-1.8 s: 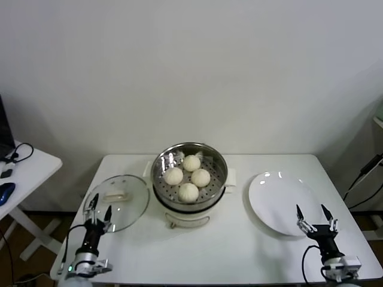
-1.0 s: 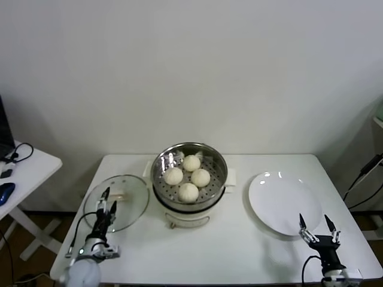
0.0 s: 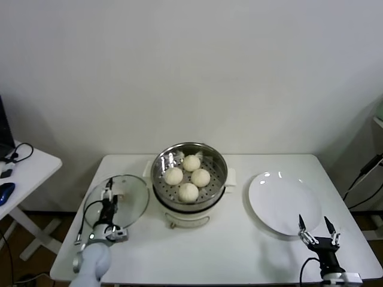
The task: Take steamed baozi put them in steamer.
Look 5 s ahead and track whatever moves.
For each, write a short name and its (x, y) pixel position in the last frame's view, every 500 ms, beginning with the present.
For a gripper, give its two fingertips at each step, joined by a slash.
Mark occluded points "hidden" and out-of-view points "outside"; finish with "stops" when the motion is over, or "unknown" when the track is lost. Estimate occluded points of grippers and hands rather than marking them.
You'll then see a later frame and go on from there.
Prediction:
glass lid with white handle: (117, 203) (117, 203) (112, 200) (107, 196) (102, 189) (101, 175) (119, 166) (147, 166) (171, 165) (183, 166) (187, 169)
robot's left gripper: (111, 178)/(116, 192) (112, 178)/(116, 190) (111, 184)/(113, 187) (106, 181)/(106, 182) (96, 172)/(97, 173) (95, 156)/(96, 157) (110, 145)/(111, 146) (145, 145)/(146, 146) (167, 142)/(168, 143) (182, 142)/(183, 144) (188, 147)/(188, 149)
robot's right gripper: (324, 217)/(298, 215) (324, 217)/(298, 215) (324, 218)/(298, 215) (323, 217)/(298, 215) (320, 218)/(295, 216) (318, 219)/(293, 218) (318, 221)/(293, 219) (317, 222)/(292, 221) stops

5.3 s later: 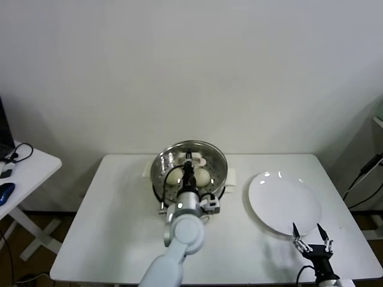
robot's left gripper: (189, 148)/(189, 150) (190, 150)/(190, 152) (187, 150)/(187, 152) (190, 152)/(190, 153) (190, 151)/(190, 153) (188, 145)/(190, 155) (188, 143)/(191, 160) (178, 145)/(185, 163) (155, 149)/(174, 165) (121, 165)/(146, 172) (99, 191)/(123, 191)

